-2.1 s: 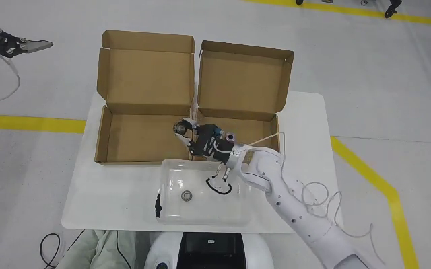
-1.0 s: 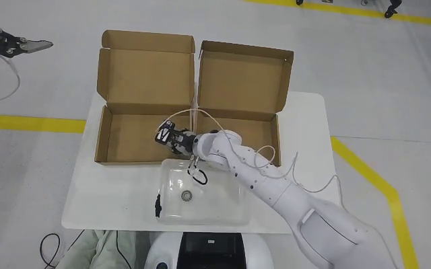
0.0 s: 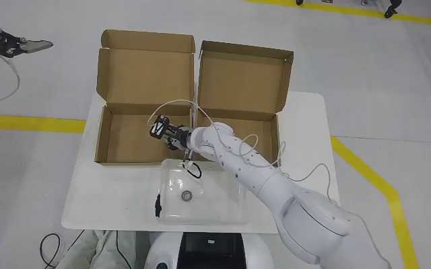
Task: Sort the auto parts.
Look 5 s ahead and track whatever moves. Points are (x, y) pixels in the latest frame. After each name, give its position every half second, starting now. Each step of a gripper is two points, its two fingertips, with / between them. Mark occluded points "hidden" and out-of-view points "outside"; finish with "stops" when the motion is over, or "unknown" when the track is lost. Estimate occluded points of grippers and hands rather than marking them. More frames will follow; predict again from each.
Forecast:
metal tapered roller bearing: (187, 196) (187, 196) (187, 196) (187, 196) (187, 196) (187, 196) hidden hidden hidden hidden (176, 166)
robot's right gripper: (162, 142)/(167, 131) (149, 144)/(154, 132) (154, 165)/(158, 148) (175, 194)/(177, 175) (189, 203)/(192, 183) (187, 210)/(188, 190) (183, 208)/(185, 188) (184, 196)/(184, 193) (182, 188)/(183, 185) (179, 183)/(180, 179) (173, 172)/(174, 168)

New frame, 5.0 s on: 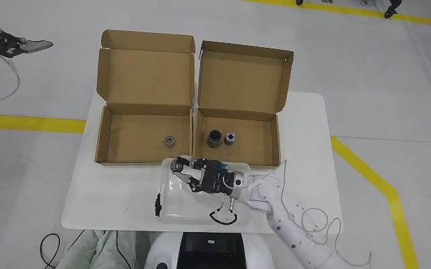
metal tapered roller bearing: (176, 166) (164, 151) (161, 136) (163, 112) (170, 111) (172, 120) (172, 124) (171, 128) (170, 130) hidden hidden
robot's right gripper: (173, 172)/(174, 168) (160, 159)/(161, 154) (157, 145)/(158, 139) (159, 122)/(161, 115) (165, 121)/(167, 115) (170, 129)/(172, 124) (175, 133)/(177, 130) (170, 135)/(172, 132) (164, 133)/(165, 130) (163, 132)/(165, 130) (161, 134)/(165, 127)

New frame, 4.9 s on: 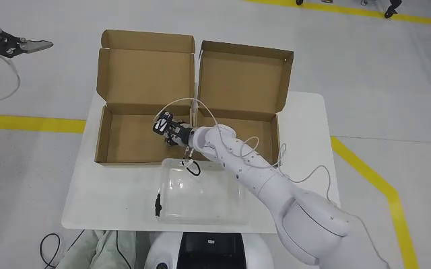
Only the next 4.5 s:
robot's right gripper: (161, 133)/(165, 127) (161, 134)/(166, 125) (158, 132)/(163, 124) (151, 130)/(157, 119) (169, 136)/(176, 123) (197, 140)/(206, 129) (226, 145)/(238, 134) (256, 158)/(277, 145) (273, 177)/(318, 159) (288, 186)/(337, 174)

